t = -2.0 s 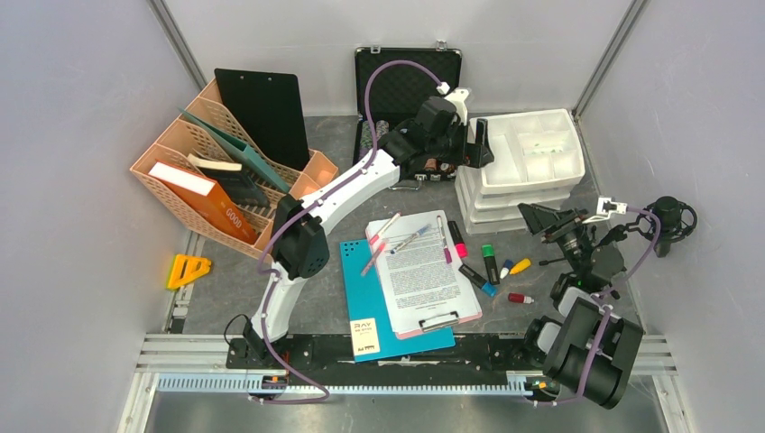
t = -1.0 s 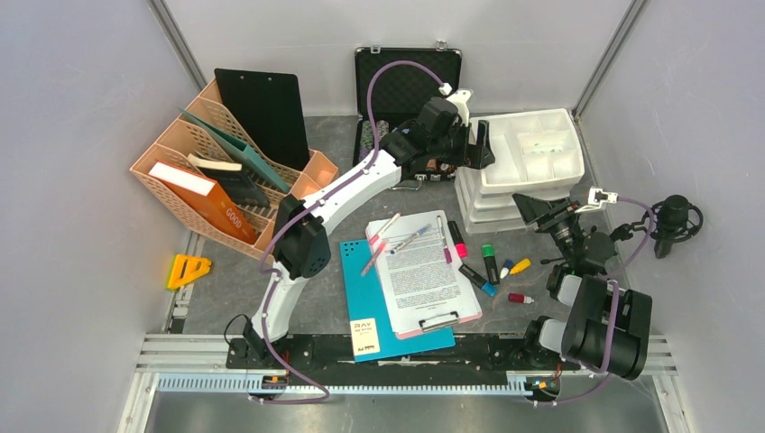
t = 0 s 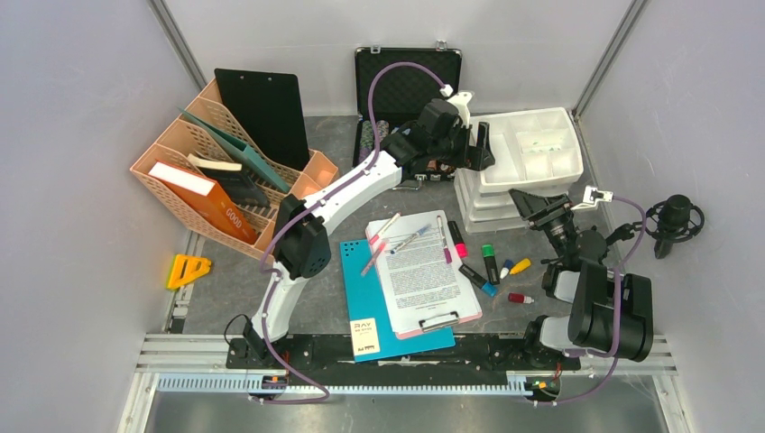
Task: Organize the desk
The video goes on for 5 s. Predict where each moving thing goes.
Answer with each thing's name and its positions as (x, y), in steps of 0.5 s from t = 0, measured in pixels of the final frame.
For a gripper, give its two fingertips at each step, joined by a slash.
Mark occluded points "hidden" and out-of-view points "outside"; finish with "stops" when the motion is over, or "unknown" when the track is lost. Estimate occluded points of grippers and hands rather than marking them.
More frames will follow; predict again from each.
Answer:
robot's right gripper: (511, 189)/(517, 192) (512, 188)/(516, 192) (510, 195)/(513, 198) (504, 201)/(506, 203) (501, 205)/(503, 207) (502, 199)/(508, 198) (500, 204)/(509, 203) (504, 198)/(509, 201) (507, 194)/(506, 201) stops

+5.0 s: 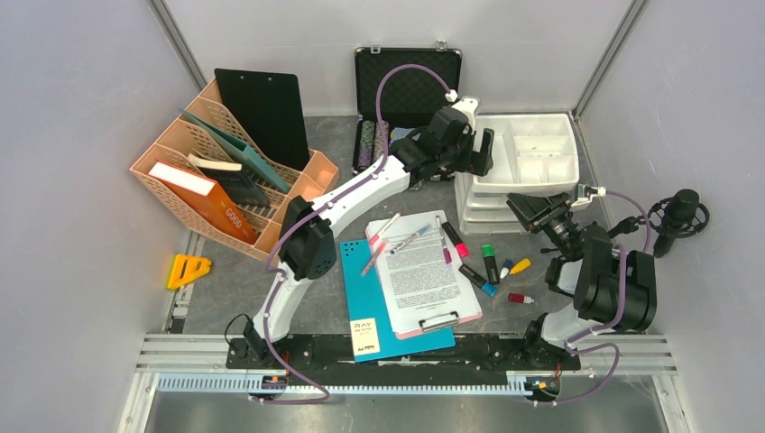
black microphone on tripod: (646, 228) (645, 227) (644, 226) (643, 225) (638, 225) (630, 224) stops
robot's left gripper: (458, 156)/(489, 163) (459, 156)/(489, 163) (459, 156)/(490, 163) (459, 157)/(490, 163) (459, 157)/(490, 163) (457, 158)/(488, 163) (456, 156)/(488, 162) (449, 141)/(479, 148) (420, 153)/(444, 168) (445, 185)/(457, 208) (459, 200)/(470, 222)
robot's right gripper: (509, 193)/(509, 199) (510, 191)/(510, 195) (512, 190)/(512, 194) (513, 191)/(512, 195) (508, 198)/(509, 200) (505, 204)/(506, 205) (499, 212)/(507, 201) (515, 163)/(533, 152) (501, 159)/(518, 151) (505, 155)/(512, 152) (513, 149)/(513, 149)

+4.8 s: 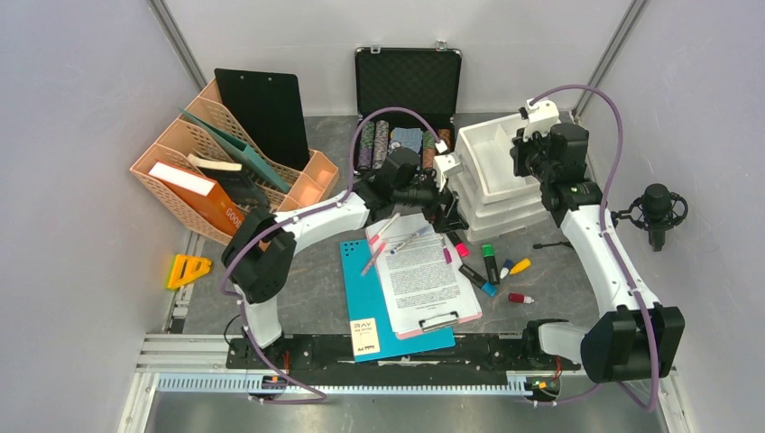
robot's left gripper: (456, 202)/(468, 224) (464, 207)/(474, 230) (454, 199)/(466, 225) (451, 196)/(464, 223) (469, 170)/(490, 189) (469, 165)/(493, 178) (472, 144)/(497, 159) (468, 125)/(494, 145) (450, 100)/(478, 123) (411, 143)/(437, 166) (394, 152)/(420, 173)
robot's right gripper: (513, 150)/(513, 150) (512, 149)/(516, 149) (541, 138)/(568, 135) (563, 141)/(583, 140) (569, 147)/(575, 147) (569, 164)/(575, 164) (552, 172)/(576, 171) (542, 179)/(571, 171) (536, 162)/(562, 147) (511, 170)/(529, 151) (515, 175)/(529, 158)

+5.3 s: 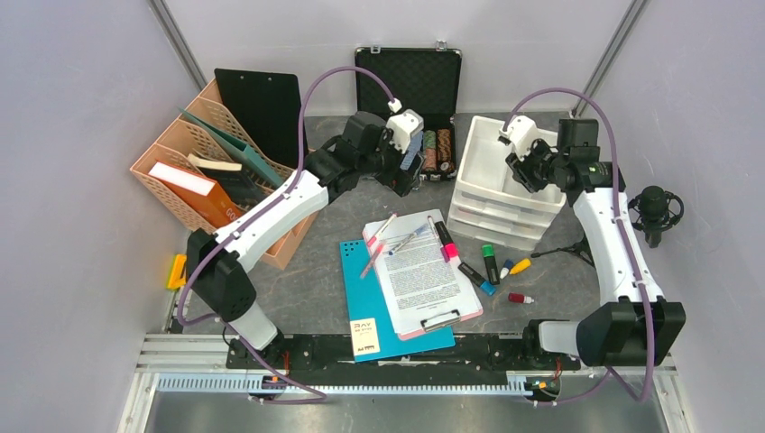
robot's left gripper: (393, 160)/(419, 181) (403, 188)/(427, 205) (468, 200)/(487, 197) (489, 192)/(500, 182) (493, 193)/(501, 181) (497, 189)/(500, 177) (494, 193)/(495, 181) (482, 202)/(483, 191) (473, 207)/(479, 197) (435, 214)/(454, 219) (373, 211)/(395, 230)
robot's right gripper: (514, 175)/(521, 168) (521, 168)/(521, 168) (519, 167)/(520, 167) (519, 166)/(519, 165) (519, 166)/(519, 165) (519, 165)/(520, 164) stops

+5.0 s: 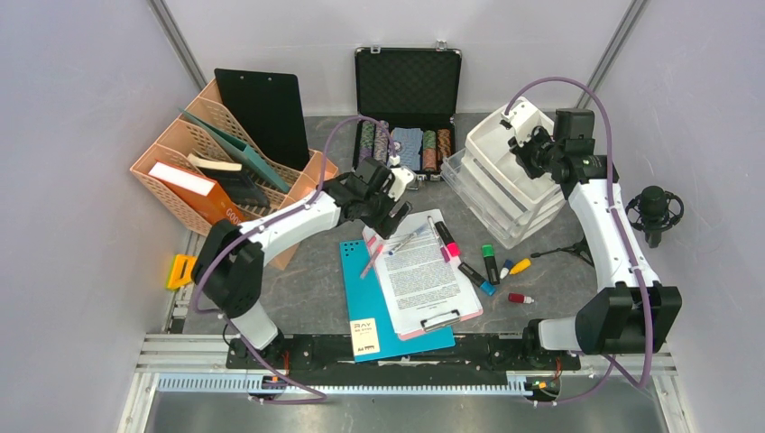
cream and pink pen: (381, 230) (381, 230) (383, 221) (385, 213) hidden hidden hidden (480, 195) stops
robot's left gripper: (372, 210)/(394, 230) (372, 220)/(386, 235) (380, 229)/(384, 234) (392, 206)/(392, 206) (443, 175)/(443, 175) (479, 181)/(479, 181) (489, 170)/(480, 182) (457, 152)/(449, 190) (399, 209)/(407, 240) (402, 229)/(412, 254) (402, 238)/(407, 249)

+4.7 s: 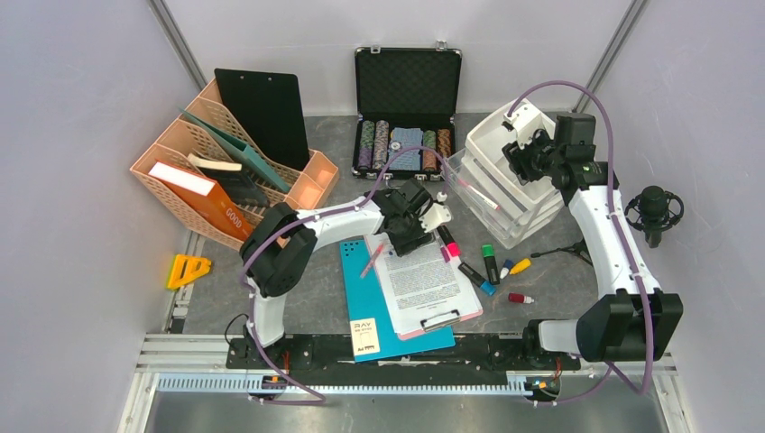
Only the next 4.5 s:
blue and clear pen: (408, 240) hidden hidden hidden hidden hidden (485, 188) stops
robot's left gripper: (401, 233)/(409, 252) (402, 243)/(403, 245) (419, 203)/(420, 206) (461, 177)/(460, 179) (475, 175)/(473, 177) (490, 156)/(475, 180) (425, 136)/(427, 176) (362, 220)/(377, 248) (365, 239)/(376, 258) (370, 259)/(373, 266)
robot's right gripper: (512, 166)/(527, 153) (512, 165)/(527, 153) (512, 165)/(528, 152) (509, 167)/(530, 150) (513, 163)/(537, 145) (518, 158)/(544, 139) (512, 158)/(536, 138) (503, 166)/(526, 147) (500, 174)/(522, 156) (501, 173)/(523, 155)

